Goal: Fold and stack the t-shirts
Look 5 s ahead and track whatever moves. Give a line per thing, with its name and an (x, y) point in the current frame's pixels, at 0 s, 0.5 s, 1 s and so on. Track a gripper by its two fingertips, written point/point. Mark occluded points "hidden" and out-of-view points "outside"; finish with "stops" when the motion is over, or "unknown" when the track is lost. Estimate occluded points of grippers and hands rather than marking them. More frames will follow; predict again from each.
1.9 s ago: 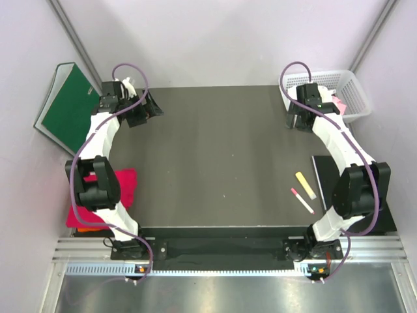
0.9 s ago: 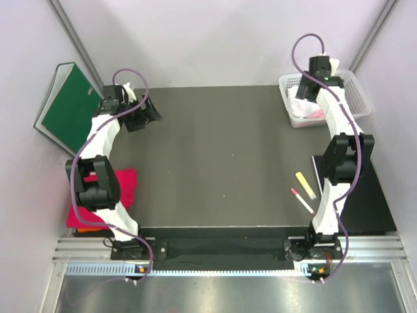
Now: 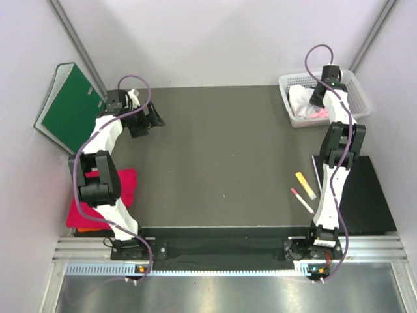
white t-shirt: (311, 101) (313, 99) (329, 93) (261, 121) (227, 150) (212, 163) stops
robot's left gripper: (149, 132)/(165, 124) (152, 133)/(167, 124) (153, 130)/(168, 122) (153, 126)/(167, 117) (151, 122)/(166, 114) (156, 141)/(171, 133) (158, 159)/(172, 150) (163, 162)/(176, 154) (166, 164)/(180, 158) (171, 158)/(174, 157) (169, 152)/(169, 152)
robot's right gripper: (315, 104)/(316, 105) (320, 93)/(320, 93) (323, 45)/(323, 45) (231, 116)/(231, 116) (170, 164)/(179, 158) (221, 124)/(237, 122) (221, 144)/(233, 142) (224, 140)/(236, 138) (226, 144)/(238, 141) (233, 144)/(245, 141) (253, 139)/(253, 139)

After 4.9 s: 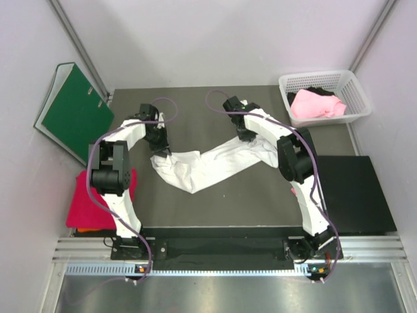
white t-shirt: (212, 162) (203, 149) (203, 150) (202, 152) (202, 153) (202, 153) (202, 152) (201, 152) (199, 147) stops
robot's left gripper: (170, 154)/(170, 154) (150, 129)/(150, 129) (149, 150)/(149, 150) (148, 181)/(167, 175) (158, 153)/(169, 148) (164, 149)/(172, 145) (165, 153)/(172, 150) (168, 154)/(168, 154) (153, 131)/(153, 131) (152, 126)/(152, 126) (154, 125)/(154, 125)
robot's right gripper: (252, 140)/(252, 139) (256, 132)/(256, 132) (287, 144)/(287, 144) (278, 157)/(278, 157) (274, 154)/(274, 154) (273, 153)/(273, 153) (271, 149)/(271, 149) (270, 146)/(270, 146) (264, 116)/(264, 116) (257, 119)/(265, 124) (252, 129)/(257, 135)

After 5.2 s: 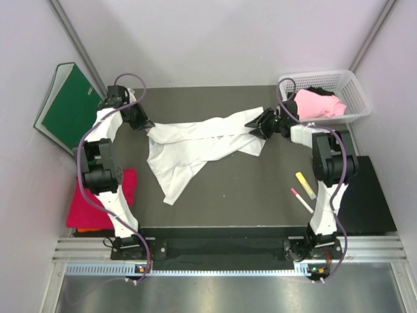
white t-shirt: (198, 145) (198, 145) (198, 145) (198, 145) (197, 144) (196, 143) (195, 143) (195, 143) (195, 142) (195, 139) (204, 138)
pink t-shirt: (317, 105) (317, 105) (317, 105) (318, 104) (323, 101) (328, 104) stops
robot's left gripper: (154, 125)/(154, 125) (154, 126)/(154, 126) (153, 126)/(153, 126) (151, 125)/(151, 125) (143, 106)/(143, 106) (145, 112)/(145, 112) (146, 112)/(146, 112) (146, 112)/(146, 112) (145, 111)/(145, 111) (142, 108)/(142, 108) (130, 88)/(130, 88)
robot's right gripper: (246, 126)/(249, 132) (241, 128)/(243, 134) (248, 122)/(251, 127) (253, 125)/(253, 125) (259, 99)/(259, 99) (258, 132)/(258, 132) (248, 133)/(248, 134) (248, 132)/(248, 133) (253, 132)/(253, 132) (263, 113)/(263, 113) (278, 90)/(278, 90)

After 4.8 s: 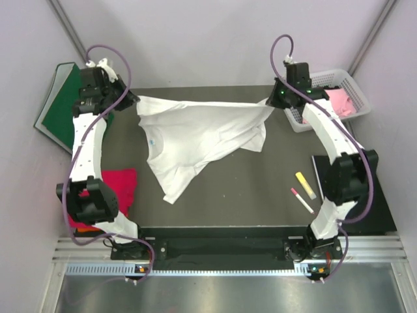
white t-shirt: (195, 136) (217, 143) (224, 154) (214, 165) (205, 161) (202, 154) (202, 156) (203, 162) stops
robot's left gripper: (138, 99)/(138, 99) (119, 94)/(119, 94) (102, 114)/(102, 114) (120, 95)/(120, 95) (143, 99)/(143, 99) (150, 91)/(150, 91) (148, 109)/(148, 109) (150, 133)/(150, 133) (150, 140)/(150, 140) (134, 157)/(154, 148) (132, 142)/(152, 134)
robot's right gripper: (267, 103)/(267, 103) (306, 100)/(306, 100) (340, 130)/(340, 130) (292, 117)/(292, 117) (254, 114)/(254, 114) (248, 104)/(248, 104) (255, 121)/(255, 121) (254, 138)/(255, 138) (246, 144)/(264, 146) (249, 140)/(268, 143) (256, 134)/(275, 135)

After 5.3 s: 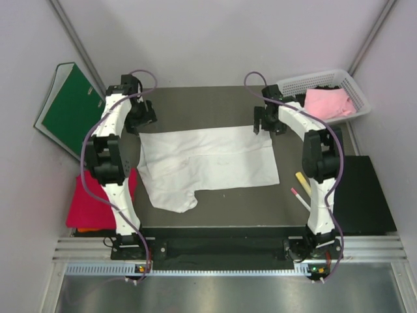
white t-shirt: (203, 164) (203, 164) (205, 162) (205, 162) (205, 161) (204, 161) (203, 161) (204, 159) (206, 154) (206, 150) (207, 148)
robot's left gripper: (139, 135)/(155, 129) (146, 133)/(146, 133) (145, 127)/(148, 126) (142, 142)/(162, 136) (164, 182)/(186, 182) (174, 205)/(196, 207) (181, 207)/(188, 208) (175, 200)/(175, 200) (170, 183)/(170, 183) (168, 160)/(168, 160) (170, 149)/(170, 149)
robot's right gripper: (258, 133)/(276, 134) (264, 134)/(265, 134) (265, 128)/(268, 128) (268, 126)/(290, 127) (268, 169)/(284, 173) (274, 177)/(274, 177) (273, 175)/(273, 175) (275, 172)/(275, 172) (277, 153)/(277, 153) (272, 149)/(272, 149) (266, 142)/(276, 145)

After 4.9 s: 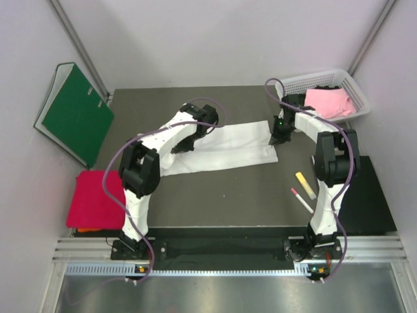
pink t-shirt: (327, 105) (327, 105) (328, 106) (328, 106) (328, 106) (328, 106) (328, 105) (327, 103) (323, 99) stops
robot's left gripper: (172, 152)/(172, 152) (160, 134)/(177, 138) (148, 148)/(163, 147) (165, 150)/(165, 150) (168, 148)/(168, 148) (149, 137)/(149, 137) (154, 143)/(154, 143) (155, 163)/(155, 163) (154, 164)/(154, 164) (142, 165)/(163, 159) (142, 174)/(163, 168)
robot's right gripper: (270, 144)/(272, 144) (263, 141)/(280, 146) (265, 145)/(283, 150) (267, 143)/(286, 148) (268, 143)/(287, 148) (269, 142)/(289, 147) (269, 142)/(288, 148) (265, 141)/(284, 147) (256, 130)/(273, 134) (252, 141)/(269, 147) (255, 150)/(271, 157)

